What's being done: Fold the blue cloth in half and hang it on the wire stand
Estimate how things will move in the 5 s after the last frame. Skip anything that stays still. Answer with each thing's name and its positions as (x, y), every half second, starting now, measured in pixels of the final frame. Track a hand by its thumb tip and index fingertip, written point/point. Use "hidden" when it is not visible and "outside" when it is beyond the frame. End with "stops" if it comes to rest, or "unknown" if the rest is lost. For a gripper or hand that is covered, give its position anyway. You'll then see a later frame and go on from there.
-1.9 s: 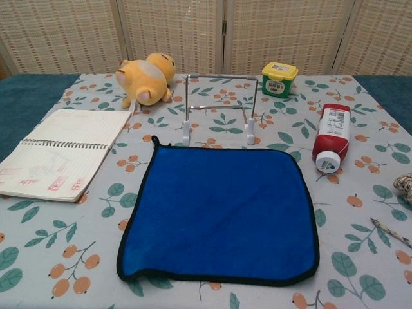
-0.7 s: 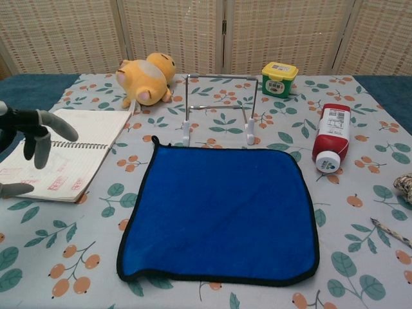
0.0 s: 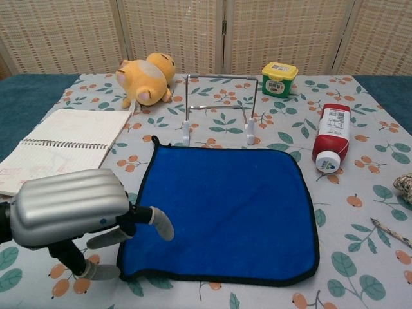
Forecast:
blue cloth with grey underside: (220, 212) (220, 212) (221, 212) (221, 211) (221, 211) (221, 210) (221, 209) (220, 204) (221, 192) (225, 185) (227, 180)
left robot hand: (118, 272)/(169, 238) (136, 279)/(185, 247) (152, 265)/(171, 257) (155, 261)/(167, 257) (156, 258)/(167, 255) (156, 256)/(166, 253) (154, 253)/(164, 250) (149, 243)/(159, 239) (146, 216)/(156, 212) (153, 200)/(163, 194) (162, 174)/(170, 168)
right robot hand: outside outside outside (409, 230)/(380, 200) (362, 267)/(336, 238) (330, 278)/(308, 253) (307, 273)/(294, 254) (292, 262)/(292, 250) (292, 229)/(297, 221) (312, 192)/(319, 184) (313, 166)/(320, 160)

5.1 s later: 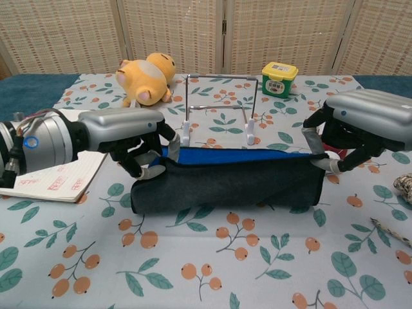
blue cloth with grey underside: (227, 180) (225, 173) (226, 169) (226, 168) (224, 165) stops
left robot hand: (164, 169)/(172, 162) (166, 149)/(174, 143) (172, 143)/(180, 138) (172, 142)/(180, 137) (168, 142)/(177, 137) (155, 145)/(173, 128) (135, 140)/(158, 105) (86, 123)/(107, 81) (46, 117)/(66, 69) outside outside
right robot hand: (312, 162)/(319, 155) (299, 152)/(306, 145) (297, 151)/(304, 146) (296, 153)/(302, 147) (290, 149)/(296, 142) (290, 155)/(291, 143) (299, 150)/(281, 113) (325, 139)/(303, 102) (352, 149)/(332, 117) (353, 160)/(333, 132) (332, 175)/(314, 150)

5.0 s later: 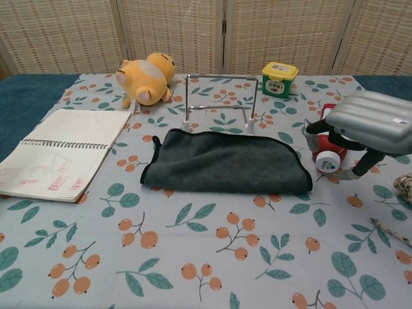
blue cloth with grey underside: (223, 164) (223, 164) (223, 164) (223, 164) (221, 164) (218, 156) (226, 117) (246, 75) (226, 71) (218, 69) (218, 75)
right robot hand: (333, 175)/(315, 150) (313, 174)/(296, 151) (306, 173)/(287, 154) (299, 172)/(281, 156) (289, 166)/(278, 155) (282, 142)/(273, 130) (278, 66)/(270, 55) (268, 3)/(261, 0) (244, 2)/(237, 0) (234, 6)/(227, 0) (229, 16)/(223, 5)

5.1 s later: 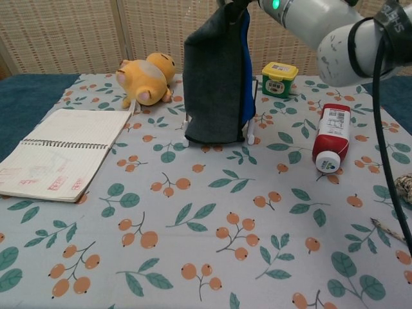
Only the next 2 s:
blue cloth with grey underside: (218, 78) (217, 105) stops
right robot hand: (228, 19)/(223, 7) (234, 39)/(220, 1) (255, 27)/(238, 0) outside outside

